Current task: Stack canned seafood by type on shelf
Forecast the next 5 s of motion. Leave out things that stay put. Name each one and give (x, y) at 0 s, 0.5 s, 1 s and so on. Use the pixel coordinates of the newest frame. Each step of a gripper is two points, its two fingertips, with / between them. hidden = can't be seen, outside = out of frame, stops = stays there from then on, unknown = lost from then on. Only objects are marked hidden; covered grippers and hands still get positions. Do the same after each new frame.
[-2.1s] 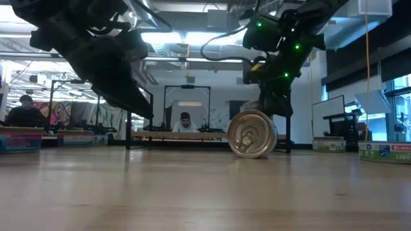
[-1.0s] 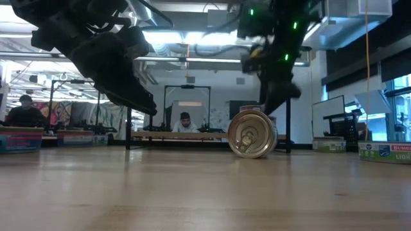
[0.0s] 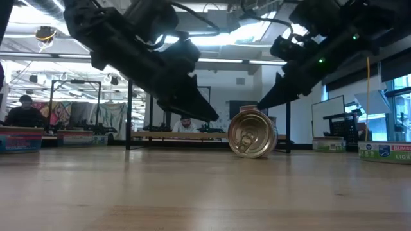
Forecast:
blue and pink seafood can: (252, 134) (252, 134) (252, 134) (244, 136) (232, 144) (232, 145) (227, 146) (223, 146) (223, 146) (223, 146) (219, 145)
robot's left gripper: (211, 117)/(216, 115) (211, 117)/(217, 116) (227, 102)/(234, 99) (247, 111)/(257, 113) (235, 117)/(243, 118) (225, 130)/(229, 130) (224, 135)/(223, 132) (216, 114)/(214, 110) (223, 119)/(220, 115) (217, 129)/(213, 125) (215, 132)/(214, 128)
robot's right gripper: (256, 108)/(260, 107) (260, 131)/(264, 124) (270, 131)/(270, 124) (264, 147)/(263, 140) (262, 141)/(261, 135) (262, 139)/(261, 133) (261, 137)/(260, 132) (252, 127)/(249, 124) (252, 127)/(248, 123) (262, 111)/(240, 106) (258, 132)/(235, 112)

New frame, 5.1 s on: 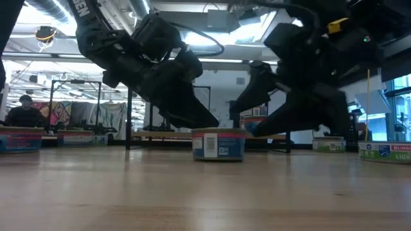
blue and pink seafood can: (218, 144) (222, 138) (222, 137) (224, 130) (238, 103) (251, 81) (256, 93) (260, 105) (261, 108) stops
robot's left gripper: (215, 135)/(215, 131) (215, 139)/(217, 132) (215, 139)/(217, 132) (216, 131)/(219, 123) (196, 102)/(198, 95) (174, 121)/(176, 116) stops
robot's right gripper: (251, 135)/(230, 113) (248, 151)/(230, 122) (234, 159)/(221, 127) (233, 149)/(226, 131) (246, 104)/(240, 90) (256, 87)/(255, 77) (260, 105)/(259, 96) (260, 111)/(260, 100) (260, 114)/(258, 98) (262, 112)/(260, 97) (268, 86)/(264, 75)

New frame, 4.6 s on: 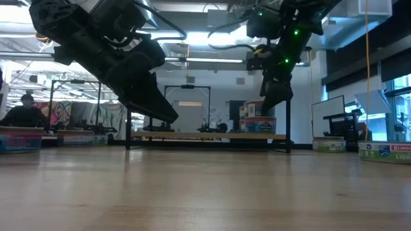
green Bumble Bee tuna can: (389, 152) (389, 152) (389, 152) (385, 152) (318, 152) (272, 150) (272, 150) (269, 150) (247, 150) (227, 150) (227, 150)
robot's left gripper: (174, 119)/(176, 116) (172, 122)/(176, 117) (189, 118)/(191, 116) (181, 129)/(182, 127) (181, 129)/(182, 128) (203, 102)/(205, 98) (248, 110)/(254, 106) (263, 137)/(269, 136) (235, 137)/(239, 135) (233, 119)/(234, 117) (233, 127)/(233, 124)
robot's right gripper: (262, 110)/(260, 96) (281, 85)/(276, 78) (373, 117)/(362, 110) (380, 143)/(364, 134) (304, 150)/(297, 142) (246, 128)/(246, 122) (293, 97)/(284, 98) (300, 106)/(292, 105) (298, 104)/(290, 105) (289, 93)/(281, 98) (284, 110)/(273, 112)

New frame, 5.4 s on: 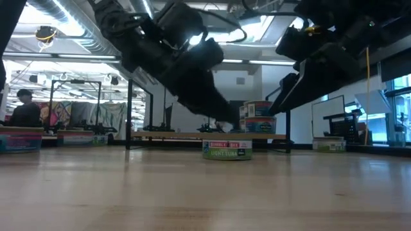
green Bumble Bee tuna can: (227, 150) (227, 150) (227, 150) (226, 150) (224, 149) (221, 148) (225, 148) (225, 148) (225, 148) (225, 148) (218, 148)
robot's left gripper: (235, 119)/(235, 115) (231, 132)/(230, 131) (227, 136)/(226, 136) (227, 136)/(226, 135) (225, 137)/(227, 133) (220, 126)/(221, 125) (220, 142)/(219, 143) (219, 142)/(219, 138) (218, 142)/(217, 139) (218, 142)/(217, 138) (211, 129)/(210, 126)
robot's right gripper: (280, 111)/(268, 114) (280, 115)/(268, 117) (274, 121)/(256, 124) (271, 128)/(254, 127) (261, 126)/(245, 116) (256, 122)/(242, 111) (254, 127)/(240, 115) (244, 147)/(234, 125) stops

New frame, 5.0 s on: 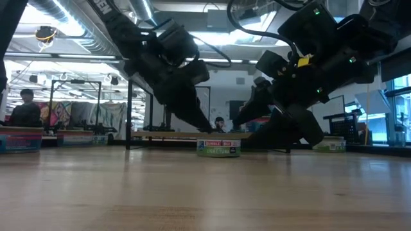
green Bumble Bee tuna can: (218, 148) (226, 148) (226, 148) (226, 148) (221, 147) (220, 147) (218, 145) (215, 141) (216, 132) (212, 117) (187, 87)
robot's left gripper: (211, 129)/(210, 126) (214, 144)/(213, 144) (213, 145)/(211, 141) (212, 145)/(210, 145) (207, 144)/(205, 144) (207, 144)/(205, 143) (207, 144)/(205, 143) (207, 143)/(206, 141) (200, 135)/(201, 131) (174, 107)/(173, 101) (148, 79)/(140, 71)
robot's right gripper: (243, 145)/(233, 123) (244, 157)/(232, 131) (237, 157)/(227, 128) (238, 158)/(227, 128) (237, 157)/(225, 126) (238, 159)/(223, 128) (231, 163)/(217, 135) (228, 157)/(222, 145) (228, 145)/(223, 134) (222, 122)/(219, 111) (190, 81)/(192, 74)

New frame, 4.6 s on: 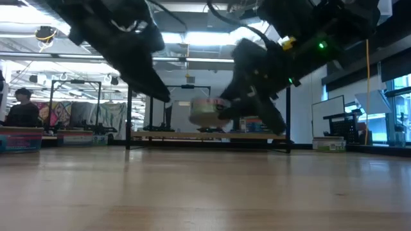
green Bumble Bee tuna can: (210, 112) (182, 80) (175, 106) (176, 115) (169, 114) (171, 116) (171, 121) (171, 126) (168, 126) (164, 126) (161, 126)
robot's left gripper: (169, 99)/(167, 94) (143, 76)/(134, 67) (128, 84)/(122, 77) (130, 82)/(126, 74) (132, 82)/(128, 74) (133, 81)/(129, 74) (133, 81)/(130, 73) (164, 78)/(168, 76) (181, 102)/(188, 105) (173, 119)/(180, 124) (168, 118)/(175, 123)
robot's right gripper: (217, 114)/(215, 103) (185, 80)/(188, 75) (177, 104)/(179, 99) (179, 115)/(181, 111) (173, 113)/(175, 109) (172, 113)/(175, 108) (175, 112)/(179, 102) (213, 88)/(213, 85) (239, 92)/(239, 87) stops

